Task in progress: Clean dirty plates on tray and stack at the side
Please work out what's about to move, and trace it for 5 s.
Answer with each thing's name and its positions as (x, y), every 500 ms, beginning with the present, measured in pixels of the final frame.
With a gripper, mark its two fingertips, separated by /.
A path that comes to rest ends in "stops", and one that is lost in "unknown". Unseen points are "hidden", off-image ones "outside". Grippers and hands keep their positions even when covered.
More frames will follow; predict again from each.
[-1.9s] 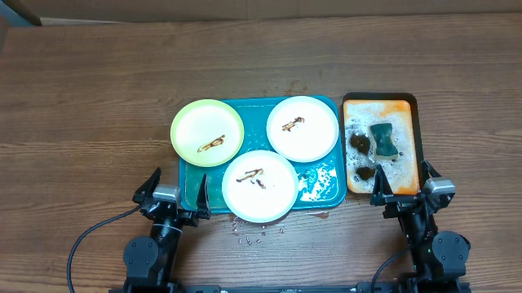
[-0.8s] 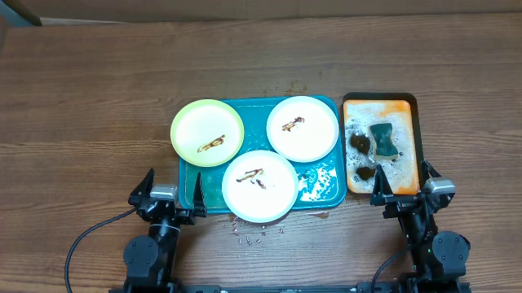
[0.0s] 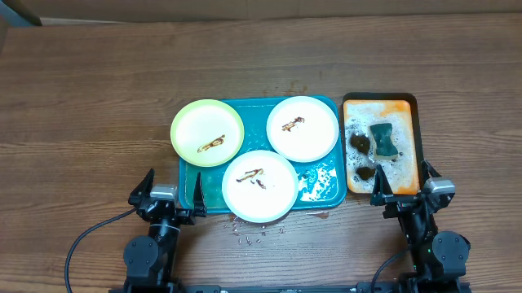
robot's left gripper: (154, 170)/(198, 174) (154, 170)/(198, 174) (154, 170)/(198, 174) (154, 170)/(198, 174) (154, 170)/(198, 174) (154, 170)/(198, 174) (154, 177)/(197, 177) (162, 169)/(204, 172) (171, 165)/(212, 165) (194, 176)/(225, 177) (207, 191)/(225, 191)
robot's right gripper: (379, 166)/(422, 163) (379, 166)/(422, 163) (379, 166)/(422, 163) (379, 166)/(422, 163) (379, 166)/(422, 163) (379, 166)/(422, 163) (381, 168)/(422, 169) (386, 165)/(425, 172) (382, 147)/(424, 159) stops

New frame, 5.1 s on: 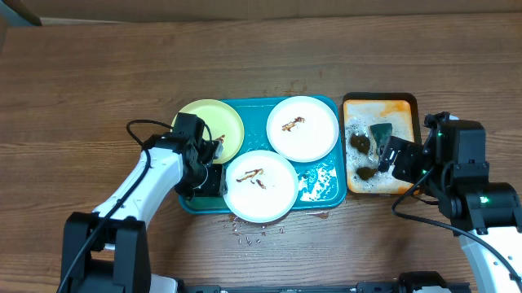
white plate: (260, 186) (262, 191) (263, 197) stops
robot's left gripper: (209, 192)/(225, 192) (216, 203)/(231, 203) (225, 202)/(228, 202) (229, 194)/(229, 194) stops
robot's right gripper: (381, 149)/(422, 160) (381, 149)/(422, 160) (381, 148)/(422, 160) (382, 146)/(413, 152) (376, 112)/(407, 115) (373, 134)/(401, 135) (373, 139)/(397, 139) (372, 141)/(395, 142) (379, 144)/(387, 145) (378, 148)/(379, 148) (378, 143)/(378, 144)

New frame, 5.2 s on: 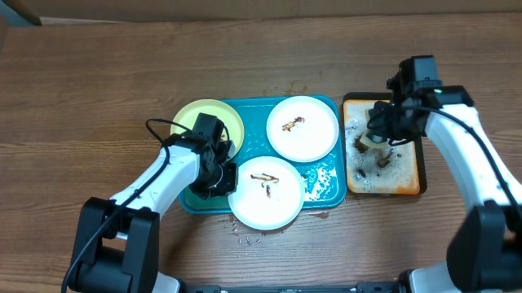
white plate: (266, 194) (267, 192) (267, 191) (267, 190) (267, 190) (267, 190) (268, 191) (269, 191) (268, 190) (259, 182) (244, 164)
green and yellow sponge: (374, 130) (378, 134) (339, 140) (291, 147) (265, 163) (253, 173) (262, 175) (277, 176) (294, 174) hidden (393, 134)
robot's left gripper: (230, 191)/(230, 191) (230, 191)/(230, 191) (230, 190)/(230, 190) (231, 189)/(231, 189) (231, 189)/(231, 189) (231, 189)/(231, 189) (231, 189)/(231, 189) (233, 190)/(233, 190) (232, 190)/(232, 190) (221, 178)/(221, 178) (202, 158)/(202, 158)
robot's right gripper: (376, 130)/(377, 130) (380, 134)/(381, 134) (374, 134)/(374, 134) (287, 150)/(287, 150) (255, 174)/(256, 174) (253, 177)/(254, 177) (257, 181)/(257, 181) (282, 178)/(282, 178) (299, 165)/(299, 165) (351, 141)/(351, 141) (395, 135)/(395, 135)

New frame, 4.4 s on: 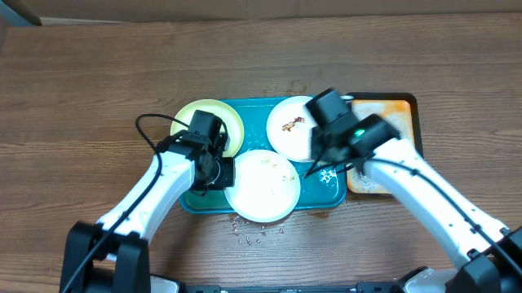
white plate: (262, 186) (247, 167) (242, 154) (254, 150) (253, 148) (244, 149) (220, 147) (192, 138) (133, 138) (114, 143) (123, 152)
green and yellow sponge: hidden hidden (393, 134) (393, 134) (391, 134) (384, 138) (377, 148) (376, 150) (380, 136) (389, 132) (389, 133)
robot's left gripper: (224, 181)/(225, 181) (206, 164)/(206, 164) (211, 147)/(211, 147) (231, 144)/(231, 144) (229, 141)/(230, 141) (214, 133)/(214, 133) (194, 145)/(194, 145) (158, 144)/(158, 144) (94, 157)/(94, 156) (85, 165)/(85, 165) (90, 172)/(100, 161)
robot's right gripper: (334, 145)/(334, 145) (392, 135)/(392, 135) (398, 134)/(399, 134) (398, 134)/(398, 134) (398, 133)/(398, 133) (385, 139)/(386, 139) (377, 149)/(377, 149) (376, 150)/(377, 150) (380, 138)/(380, 139) (390, 131)/(391, 131) (390, 132)/(391, 132)

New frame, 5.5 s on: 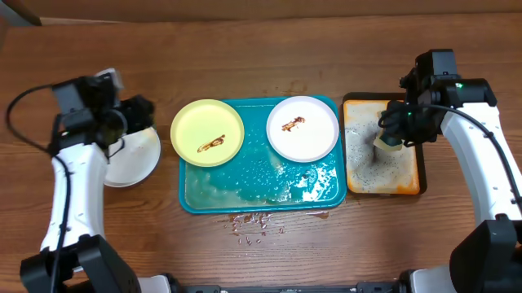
yellow-green plate: (207, 133) (207, 133) (208, 134) (214, 143) (231, 159) (249, 176) stops
green and yellow sponge: (389, 133) (389, 136) (389, 137) (381, 138) (341, 141) (302, 144) (262, 171) (237, 185) (237, 186) (236, 186) (242, 183)
robot's left gripper: (134, 111)/(156, 105) (163, 110)/(185, 110) (172, 129)/(177, 129) (177, 143)/(177, 143) (192, 158)/(192, 158) (213, 175)/(213, 175) stops
robot's right gripper: (390, 132)/(391, 132) (391, 134)/(391, 134) (391, 134)/(391, 134) (391, 136)/(391, 136) (377, 136)/(378, 136) (302, 147)/(303, 147) (257, 176)/(257, 176) (239, 186)/(239, 185) stops

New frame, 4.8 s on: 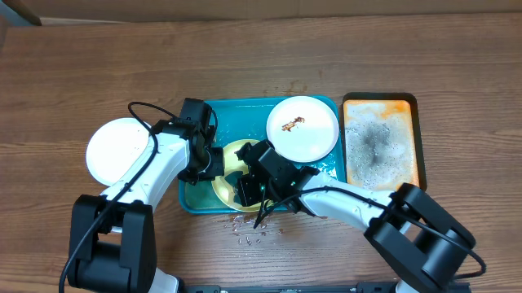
yellow-green plate: (249, 175) (250, 170) (250, 170) (250, 171) (250, 173) (247, 174) (232, 166) (221, 162) (227, 164) (224, 139) (228, 122)
green and yellow sponge: (236, 186) (251, 178) (268, 167) (267, 163) (266, 159) (266, 159) (285, 152) (327, 136) (351, 137) (354, 136) (356, 136)
robot's left gripper: (212, 175)/(213, 175) (212, 176)/(212, 176) (212, 177)/(212, 177) (212, 177)/(212, 177) (212, 177)/(213, 177) (212, 177)/(212, 177) (199, 167)/(199, 167) (185, 156)/(185, 156) (192, 153)/(192, 153) (187, 120)/(187, 120) (205, 114)/(205, 114)
robot's right gripper: (239, 189)/(239, 189) (256, 178)/(256, 178) (269, 169)/(269, 169) (270, 152)/(270, 152) (276, 145)/(276, 145) (273, 160)/(273, 160) (269, 161)/(269, 161) (346, 140)/(346, 140) (355, 141)/(355, 141) (362, 139)/(362, 139) (369, 139)/(369, 140)

